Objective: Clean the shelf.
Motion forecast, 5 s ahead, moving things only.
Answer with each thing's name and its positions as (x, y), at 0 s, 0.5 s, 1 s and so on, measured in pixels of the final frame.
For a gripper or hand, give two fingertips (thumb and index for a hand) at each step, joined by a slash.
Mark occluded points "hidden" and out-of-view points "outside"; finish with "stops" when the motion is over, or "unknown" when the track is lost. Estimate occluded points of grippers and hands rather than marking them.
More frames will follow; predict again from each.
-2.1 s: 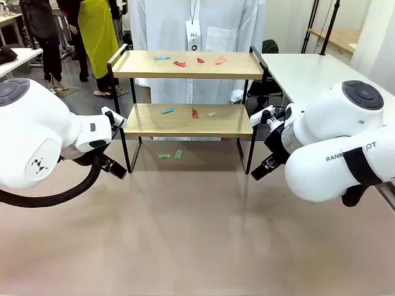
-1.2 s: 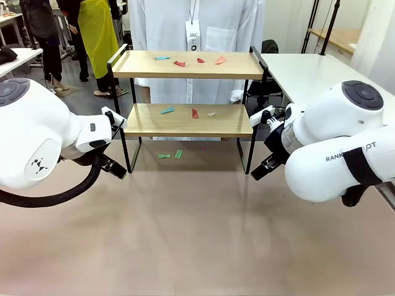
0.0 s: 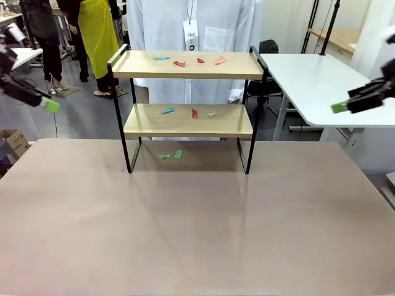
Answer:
teal microfiber duster: hidden hidden hidden hidden hidden hidden hidden hidden (135, 99) (124, 89) (107, 72)
hand on the left: (154, 128)/(151, 138) (154, 128)/(151, 138) (154, 128)/(151, 138) (154, 128)/(151, 138) (154, 128)/(151, 138) (154, 128)/(151, 138) (155, 128)/(151, 138) (143, 119)/(137, 126) (131, 110)/(124, 114) (115, 95)/(108, 99) (96, 75)/(88, 82)
hand on the right: (222, 128)/(222, 139) (222, 128)/(222, 139) (222, 128)/(222, 139) (222, 128)/(222, 139) (222, 128)/(222, 139) (222, 128)/(222, 139) (223, 128)/(223, 139) (223, 128)/(223, 139) (223, 128)/(223, 139) (226, 128)/(227, 138) (232, 126)/(233, 137)
robot's left gripper: (54, 111)/(48, 101) (34, 123)/(34, 112) (36, 122)/(36, 111) (42, 131)/(47, 121) (36, 134)/(49, 123) (32, 131)/(46, 119) (29, 128)/(44, 115) (25, 125)/(40, 111) stops
robot's right gripper: (350, 99)/(335, 112) (372, 109)/(363, 121) (370, 106)/(360, 117) (361, 113)/(355, 127) (356, 113)/(351, 126) (358, 111)/(355, 124) (363, 106)/(360, 119) stops

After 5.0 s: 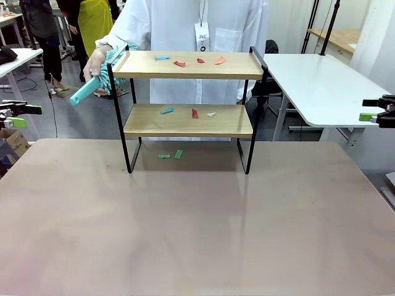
teal microfiber duster: (107, 72) (109, 71) (108, 70) (103, 69) (102, 69) (102, 70) (101, 69) (101, 69) (100, 69) stops
hand on the left: (96, 75)/(88, 82) (99, 74)/(90, 81) (96, 74)/(87, 81) (91, 74)/(83, 82) (90, 75)/(82, 83) (90, 75)/(82, 83) (90, 74)/(82, 83) (89, 74)/(81, 83) (87, 75)/(80, 83) (85, 75)/(78, 82) (84, 75)/(75, 80)
hand on the right: (232, 126)/(233, 137) (235, 124)/(235, 135) (230, 124)/(231, 135) (225, 126)/(225, 137) stops
robot's left gripper: (26, 126)/(41, 112) (26, 126)/(41, 112) (26, 125)/(41, 111) (24, 75)/(30, 62) (57, 61)/(42, 53) (76, 72)/(55, 67) (79, 71)/(57, 65) (88, 89)/(62, 80) (89, 96)/(62, 88) (88, 100)/(64, 93) (83, 100)/(69, 96)

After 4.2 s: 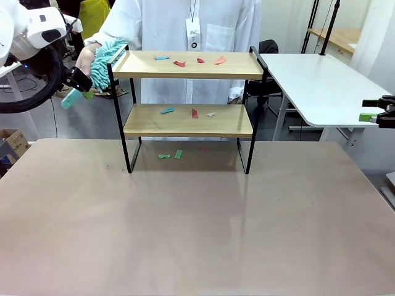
teal microfiber duster: (99, 69) (98, 69) (96, 69) (94, 70) (94, 72) (94, 73) (88, 69) (57, 79) (48, 120) (41, 157) (43, 172)
hand on the left: (86, 75)/(79, 83) (85, 75)/(77, 81) (83, 75)/(74, 80) (81, 75)/(72, 78) (121, 98)/(114, 105) (157, 122)/(154, 132) (156, 127)/(153, 137) stops
robot's left gripper: (89, 97)/(62, 89) (87, 101)/(66, 95) (81, 100)/(71, 97) (73, 99)/(68, 98) (74, 100)/(68, 99) (74, 100)/(69, 99) (61, 94)/(56, 93) outside outside outside outside

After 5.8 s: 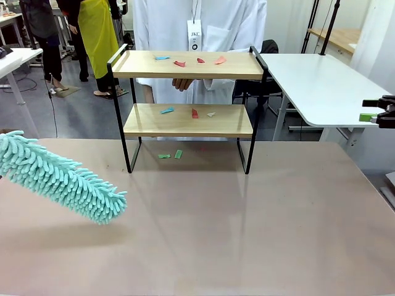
teal microfiber duster: (43, 171) (43, 171) (43, 171) (43, 171) (82, 168) (132, 158) (188, 138) (197, 132) (208, 122) (213, 114) (218, 107)
hand on the left: (158, 127)/(155, 138) (160, 126)/(156, 137) (163, 125)/(159, 136) (166, 125)/(162, 134) (161, 125)/(158, 135) (157, 126)/(154, 136) stops
hand on the right: (187, 88)/(181, 91) (183, 104)/(178, 105) (182, 104)/(178, 105) (182, 104)/(178, 105) (182, 104)/(178, 105) (187, 97)/(182, 98) (209, 93)/(203, 98) (221, 123)/(221, 134) (222, 128)/(222, 138) stops
robot's left gripper: outside outside outside outside outside (43, 144)/(48, 140) (130, 145)/(127, 143) (133, 145)/(131, 143) (170, 139)/(165, 138) (198, 133)/(192, 133) (212, 127)/(206, 128)

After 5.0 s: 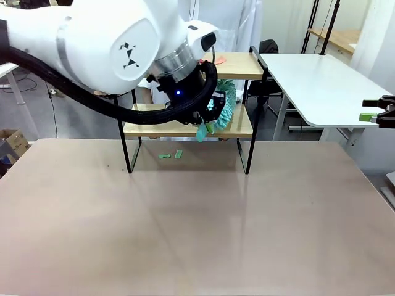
teal microfiber duster: (218, 107) (229, 104) (232, 117) (230, 118) (209, 120) (166, 121) (147, 120) (134, 120) (141, 118) (154, 116) (164, 131)
blue paper scrap: hidden hidden hidden hidden (167, 111) hidden hidden (107, 155) stops
red paper scrap: hidden hidden (195, 114) (195, 114) hidden hidden hidden (106, 160) stops
robot's left gripper: (212, 127)/(206, 128) (227, 124)/(221, 126) (238, 141)/(232, 142) (236, 143)/(230, 144) (215, 145)/(210, 146) (167, 150)/(161, 150) (115, 152)/(109, 152) (120, 147)/(114, 146) (133, 144)/(126, 143) (124, 141)/(118, 139) (112, 148)/(110, 145)

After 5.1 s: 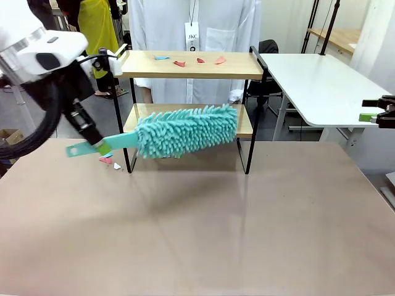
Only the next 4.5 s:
teal microfiber duster: (166, 134) (110, 154) (65, 173) (50, 179) stops
hand on the right: (222, 128)/(222, 139) (222, 128)/(222, 139) (222, 128)/(222, 139) (222, 128)/(222, 139) (222, 128)/(222, 139) (222, 128)/(222, 139) (208, 134)/(205, 142) (193, 140)/(189, 145) (179, 146)/(173, 148) (179, 146)/(173, 148)
robot's left gripper: (105, 152)/(104, 149) (31, 151)/(33, 147) outside stops

